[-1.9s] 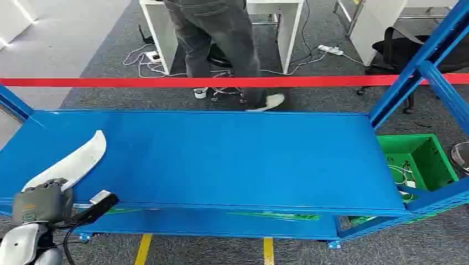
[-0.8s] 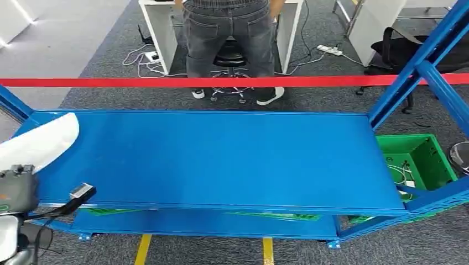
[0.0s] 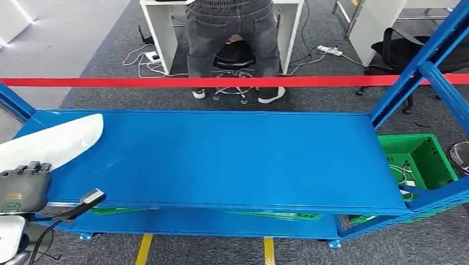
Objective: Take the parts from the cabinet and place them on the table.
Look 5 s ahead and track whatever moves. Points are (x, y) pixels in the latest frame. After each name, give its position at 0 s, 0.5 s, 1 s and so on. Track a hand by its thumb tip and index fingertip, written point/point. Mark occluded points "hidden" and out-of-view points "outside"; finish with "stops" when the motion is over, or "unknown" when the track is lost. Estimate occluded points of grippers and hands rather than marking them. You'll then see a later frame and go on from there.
white curved plastic part: (52, 146) (55, 146) (53, 146) (52, 146) (50, 146) (36, 151) (22, 156) (8, 160) (0, 161) stops
left robot hand: (43, 170)/(45, 164) (46, 170)/(49, 164) (44, 170)/(47, 164) (43, 171)/(45, 165) (41, 171)/(43, 165) (26, 178)/(28, 172) (12, 185)/(13, 179) (0, 190)/(1, 184) outside outside outside

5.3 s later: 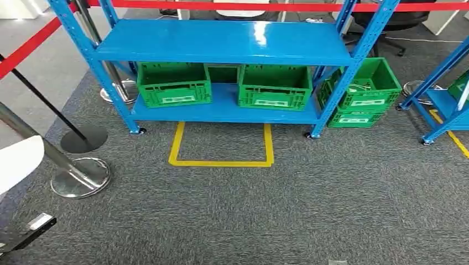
white curved plastic part: (0, 166) (0, 166) (0, 165) (0, 167) (0, 167) (0, 167) (0, 166) (0, 167) (0, 162) (0, 156) (0, 155)
human hand: outside outside outside outside outside (92, 105)/(86, 109) (125, 98)/(120, 102) (172, 89)/(167, 93) (225, 86)/(220, 90) (274, 88)/(269, 92) (325, 96)/(319, 99)

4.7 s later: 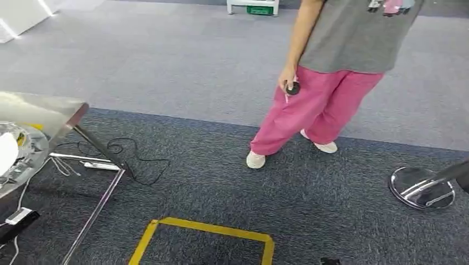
white curved plastic part: (0, 155) (0, 155) (0, 156) (0, 160) (0, 160) (2, 164) (10, 161) (30, 153) (51, 144) (48, 143) (45, 142)
left robot hand: outside outside outside outside outside outside (2, 187)/(3, 182) (22, 176)/(24, 170) (47, 161)/(49, 155) (46, 159)/(48, 153) (45, 158)/(46, 152)
human hand: (290, 89)/(286, 93) (348, 101)/(341, 103) (389, 112)/(382, 115) (441, 132)/(430, 136) (442, 130)/(431, 135) (441, 130)/(430, 134) (437, 127)/(428, 131) (435, 125)/(426, 128) (433, 122)/(425, 126) (431, 120)/(423, 122) (429, 118)/(422, 119)

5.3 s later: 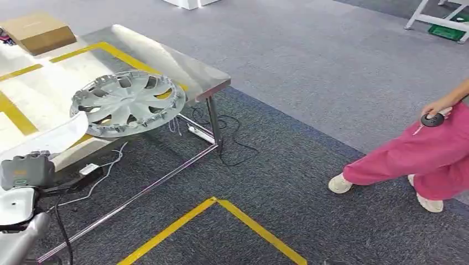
white curved plastic part: (44, 142) (62, 143) (64, 141) (49, 144) (33, 148) (18, 152) (7, 155) (10, 155) (22, 152) (34, 149) (65, 138)
left robot hand: (43, 158)/(45, 152) (62, 158)/(63, 152) (64, 157)/(66, 151) (47, 162)/(44, 147) (30, 168)/(22, 143) (12, 173)/(1, 139) (26, 170)/(0, 137) (37, 172)/(4, 140) (45, 178)/(10, 147) (54, 183)/(16, 153) (56, 185)/(17, 155)
human hand: (429, 117)/(421, 119) (428, 116)/(421, 117) (427, 115)/(420, 116) (425, 114)/(419, 115) (424, 113)/(418, 114) (422, 112)/(417, 113) (428, 116)/(422, 118) (438, 122)/(431, 125) (451, 128)/(443, 132) (463, 135)/(455, 140) outside

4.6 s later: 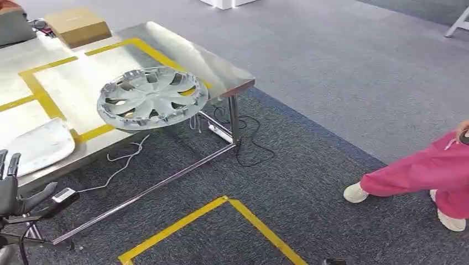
white curved plastic part: (36, 149) (72, 136) (108, 123) (147, 112) (181, 106) (214, 103) (242, 104) (274, 108) (306, 113) (339, 118) (375, 130)
left robot hand: (56, 184)/(17, 154) (56, 185)/(17, 155) (56, 185)/(18, 156) (55, 185)/(17, 156) (47, 186)/(9, 157) (42, 191)/(2, 163) (51, 191)/(11, 163) (57, 190)/(18, 162) (62, 190)/(24, 161) (66, 190)/(30, 161) (70, 190)/(34, 160)

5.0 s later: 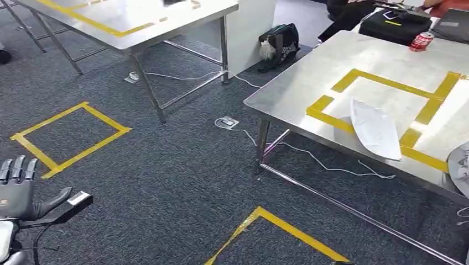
white curved plastic part: (375, 130) (406, 141) (437, 155) (461, 170) hidden hidden hidden hidden hidden hidden hidden

